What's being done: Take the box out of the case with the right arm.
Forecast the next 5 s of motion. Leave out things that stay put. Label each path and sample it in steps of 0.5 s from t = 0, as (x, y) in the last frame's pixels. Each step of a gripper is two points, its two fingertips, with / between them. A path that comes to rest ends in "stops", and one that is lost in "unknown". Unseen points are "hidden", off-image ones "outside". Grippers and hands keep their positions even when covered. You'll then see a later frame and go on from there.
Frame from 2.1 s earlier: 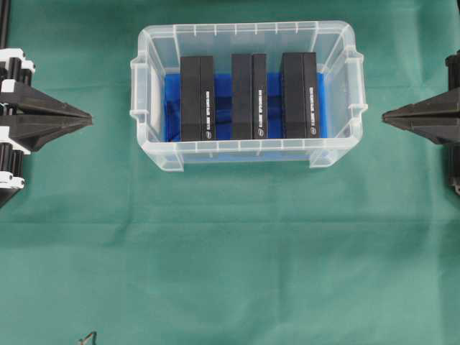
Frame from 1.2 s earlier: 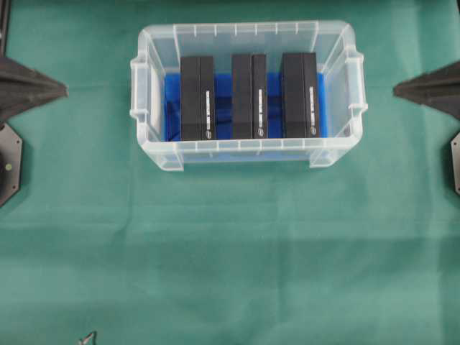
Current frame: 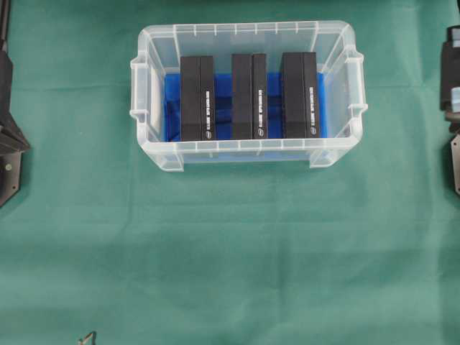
robot's right gripper: (457, 134)/(457, 133) (456, 133)/(457, 131) outside outside (459, 68)/outside (438, 69)/outside (432, 70)/outside (413, 71)/outside (311, 69)/(367, 66) (230, 70)/(284, 66) (223, 71)/(278, 66)

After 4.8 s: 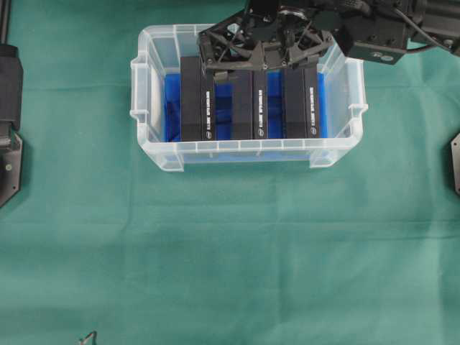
robot's right gripper: (223, 70)/(278, 66) (224, 71)/(278, 66) (224, 71)/(278, 66) (224, 70)/(278, 66) (223, 71)/(278, 66) (226, 83)/(277, 78) (226, 95)/(274, 90) (227, 104)/(273, 101) (233, 105)/(268, 104) (234, 104)/(268, 104) (230, 91)/(266, 91)

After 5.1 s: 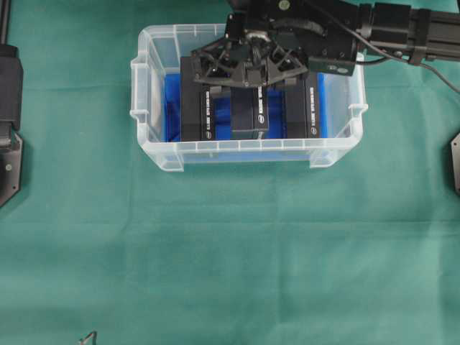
black box: (249, 90) (254, 74) (257, 64) (258, 63) (259, 63) (259, 63) (259, 63) (259, 63) (257, 66) (262, 118) (267, 190)
robot's right gripper: (229, 87)/(266, 86) (233, 64)/(274, 62) (235, 52)/(279, 51) (235, 50)/(279, 49) (236, 49)/(279, 49) (236, 49)/(279, 49) (235, 49)/(279, 49) (235, 49)/(279, 49) (235, 51)/(279, 50) (237, 108)/(283, 107) (243, 183)/(291, 184)

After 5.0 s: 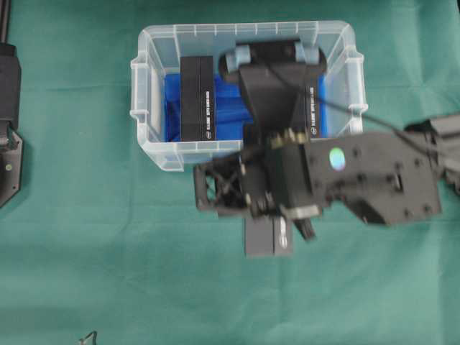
black box: (267, 190) (274, 221) (272, 223) (271, 228) (270, 235) (269, 241) stops
robot's right gripper: (243, 183)/(291, 184) (249, 210)/(297, 212) (251, 210)/(299, 211) (243, 231)/(284, 231) (250, 242)/(286, 242) (246, 240)/(297, 241) (245, 231)/(298, 232) (244, 211)/(303, 212) (288, 215)/(345, 217) (380, 207)/(438, 211) (410, 200)/outside

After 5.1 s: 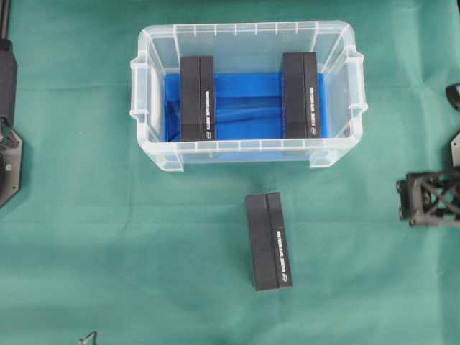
robot's right gripper: (409, 194)/outside (413, 121)/outside (416, 92)/outside (408, 92)/outside (315, 84)/(368, 85) (220, 80)/(272, 80) (167, 90)/(219, 87) stops

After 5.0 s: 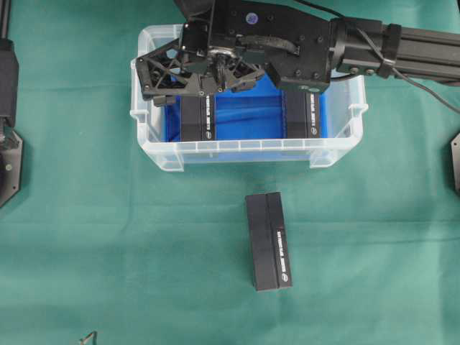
black box: (198, 101) (198, 101) (198, 101) (198, 101) (198, 101) (199, 100) (200, 98) (201, 96) (201, 88) (198, 76) (196, 63)
robot's right gripper: (166, 92)/(221, 88) (166, 92)/(221, 88) (167, 95)/(221, 91) (174, 91)/(225, 88) (176, 98)/(223, 95) (176, 104)/(222, 103) (184, 110)/(217, 111) (184, 106)/(218, 107) (178, 84)/(215, 85) (174, 54)/(216, 56) (173, 54)/(215, 55)

